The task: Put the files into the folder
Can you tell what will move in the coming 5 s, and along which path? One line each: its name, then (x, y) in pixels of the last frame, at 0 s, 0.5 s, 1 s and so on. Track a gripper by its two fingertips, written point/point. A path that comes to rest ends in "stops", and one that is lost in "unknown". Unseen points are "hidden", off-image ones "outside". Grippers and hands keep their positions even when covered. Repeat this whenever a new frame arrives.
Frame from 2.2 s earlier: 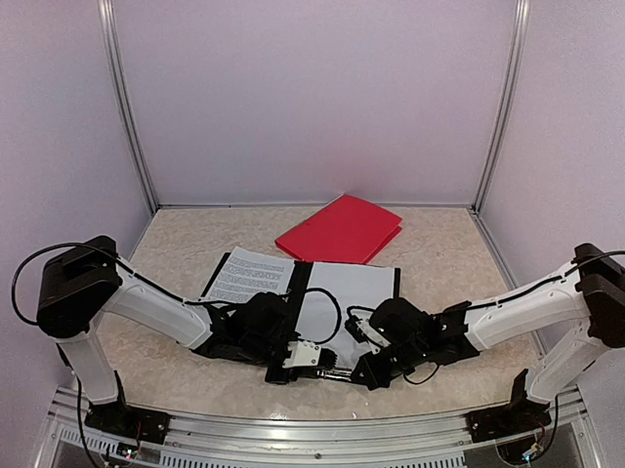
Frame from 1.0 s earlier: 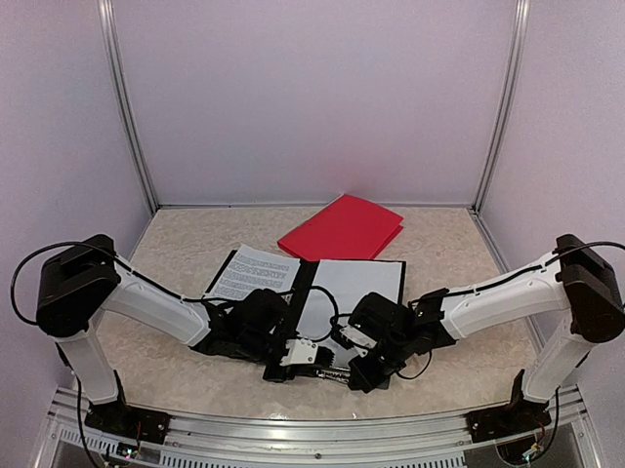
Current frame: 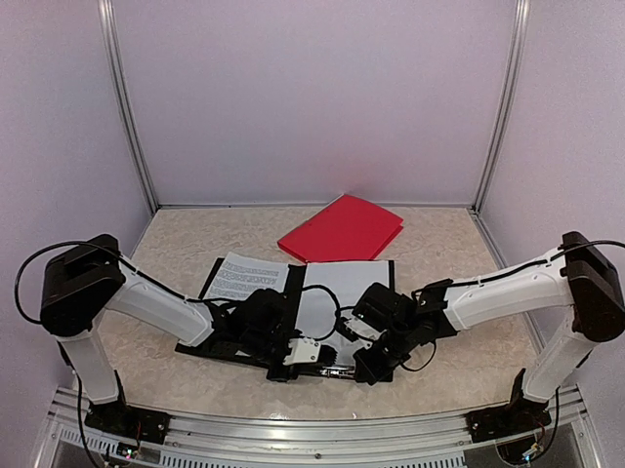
black clip folder with papers: (290, 314) (311, 304) (337, 292) (330, 294) (304, 304) (298, 308) (293, 313) stops
robot's left gripper: (320, 372)/(319, 375) (316, 388)/(316, 389) (313, 386)/(313, 387) (309, 371)/(309, 372) (314, 361)/(312, 371) (318, 361)/(315, 372) (319, 359)/(317, 371) (318, 357)/(316, 369) (318, 357)/(316, 368) (324, 350)/(322, 369) (334, 344)/(333, 367)
robot's right gripper: (361, 377)/(361, 377) (368, 365)/(368, 365) (369, 361)/(369, 361) (371, 368)/(371, 368) (368, 374)/(368, 374) (359, 349)/(364, 347) (362, 347)/(376, 340) (362, 351)/(371, 347) (364, 353)/(367, 352) stops

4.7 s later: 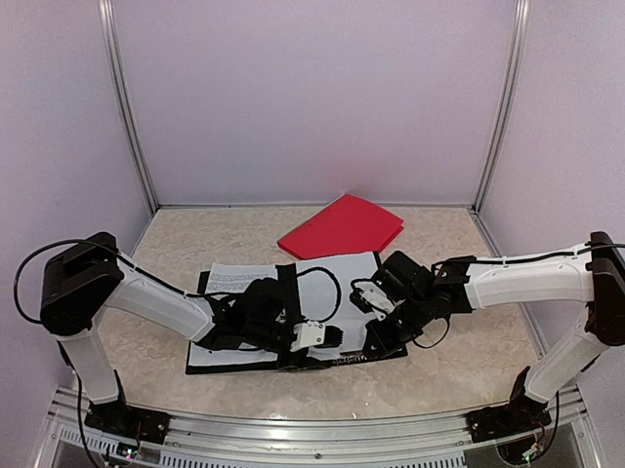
robot's left gripper: (331, 345)/(328, 366) (338, 342)/(336, 365) (342, 347)/(341, 367) (345, 352)/(344, 366) (345, 354)/(344, 365) (344, 354)/(343, 364) stops

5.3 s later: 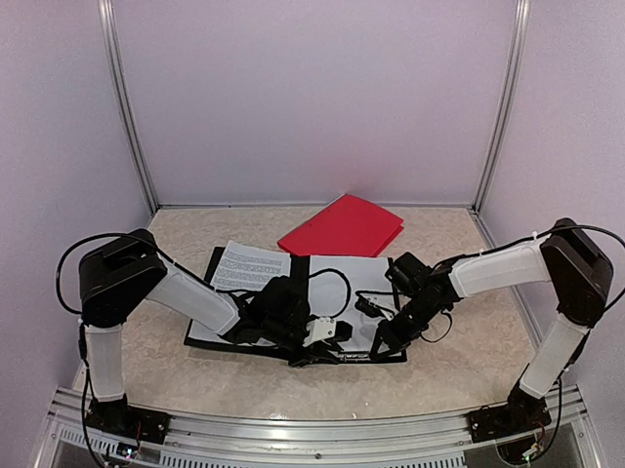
black clip folder with papers: (298, 304) (298, 304) (298, 304) (309, 302) (315, 303) (315, 303) (314, 302) (314, 303) (312, 304) (309, 302) (311, 296)
robot's left gripper: (340, 353)/(339, 362) (340, 353)/(339, 362) (340, 353)/(339, 362) (341, 354)/(340, 363) (344, 353)/(343, 369) (341, 309)/(347, 352) (267, 242)/(300, 259) (207, 256)/(237, 245) (223, 282)/(245, 263) (236, 276)/(251, 253) (260, 250)/(275, 228)
robot's right gripper: (372, 357)/(372, 357) (373, 356)/(373, 356) (372, 355)/(374, 354) (372, 346)/(379, 343) (383, 328)/(394, 325) (401, 316)/(424, 314) (406, 293)/(432, 296) (399, 287)/(423, 291) (394, 284)/(415, 289) (391, 283)/(411, 289) (389, 285)/(409, 290)

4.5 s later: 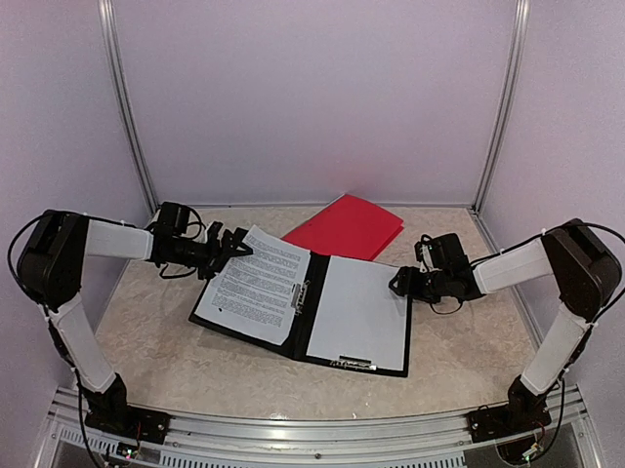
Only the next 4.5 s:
black clip folder with papers: (309, 302) (311, 295) (331, 299) (341, 303) (347, 309) stops
robot's left gripper: (236, 274)/(252, 251) (262, 249)/(277, 227) (295, 239)/(313, 219) (328, 265)/(349, 250) (343, 303)/(366, 293) (339, 309)/(363, 303) (314, 290)/(341, 293) (253, 242)/(290, 252) (175, 228)/(211, 227) (176, 228)/(213, 230)
robot's right gripper: (391, 283)/(411, 289) (388, 285)/(408, 290) (382, 286)/(402, 291) (379, 286)/(398, 292) (390, 281)/(412, 287) (411, 264)/(436, 268) (388, 279)/(413, 281) (388, 259)/(419, 256) (418, 240)/(456, 232) (429, 237)/(467, 228)

